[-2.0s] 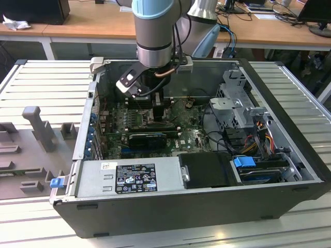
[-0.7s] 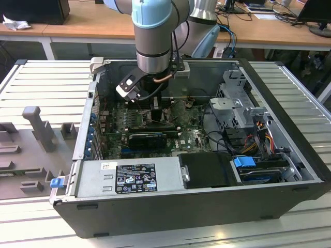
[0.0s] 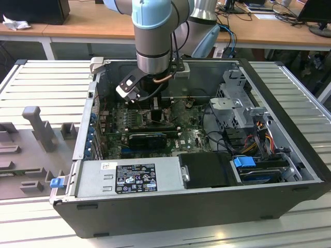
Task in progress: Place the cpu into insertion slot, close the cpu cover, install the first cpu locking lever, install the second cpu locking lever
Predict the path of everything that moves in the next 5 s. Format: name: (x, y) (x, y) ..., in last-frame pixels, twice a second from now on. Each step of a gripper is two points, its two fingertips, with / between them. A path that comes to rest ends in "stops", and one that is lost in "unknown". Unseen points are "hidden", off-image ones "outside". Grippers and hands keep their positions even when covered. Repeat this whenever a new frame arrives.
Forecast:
gripper: (156, 124)/(155, 114) (156, 124)/(155, 112) (156, 120)/(155, 113) (156, 116)/(156, 116) (156, 115)/(156, 115) (157, 114)/(157, 113) (160, 114)/(160, 113) (160, 107)/(160, 107) (168, 103)/(168, 103) (176, 103)/(176, 103) (187, 103)/(187, 103)

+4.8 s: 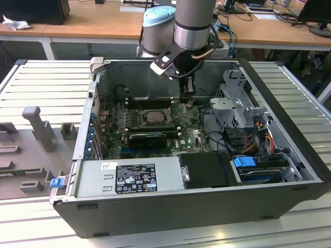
metal CPU socket cover: (177, 111) (177, 111) (177, 111) (176, 111) (175, 110) (173, 110) (172, 109) stops
gripper: (182, 103)/(182, 103) (190, 104)/(190, 104) (192, 105)/(192, 105) (189, 107)/(189, 106) (185, 107)/(185, 107) (183, 107)/(183, 107) (182, 107)/(182, 107) (180, 107)/(180, 107) (179, 107)/(179, 107) stops

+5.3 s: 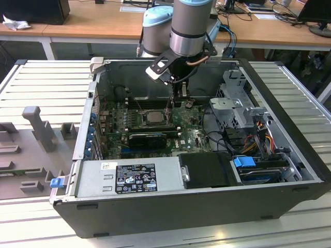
metal CPU socket cover: (169, 109) (168, 109) (168, 109) (168, 109) (167, 109) (167, 109) (167, 109) (167, 109) (161, 113) (156, 117) (156, 117)
gripper: (176, 107)/(176, 107) (176, 107)/(176, 107) (175, 107)/(175, 107) (175, 107)/(175, 107) (174, 107)/(174, 107) (174, 107)/(174, 107) (173, 107)/(173, 107) (173, 107)/(173, 107) (172, 107)/(172, 107) (170, 107)/(170, 107) (166, 109)/(165, 109)

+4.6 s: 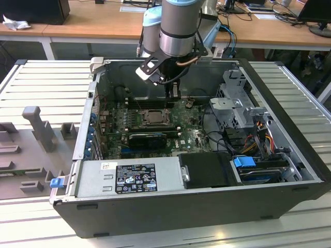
gripper: (169, 107)/(169, 107) (165, 109)/(165, 109) (161, 111)/(161, 111) (159, 114)/(159, 114) (153, 115)/(153, 115) (151, 117)/(151, 117) (152, 118)/(152, 118) (153, 115)/(153, 115) (156, 115)/(156, 115) stops

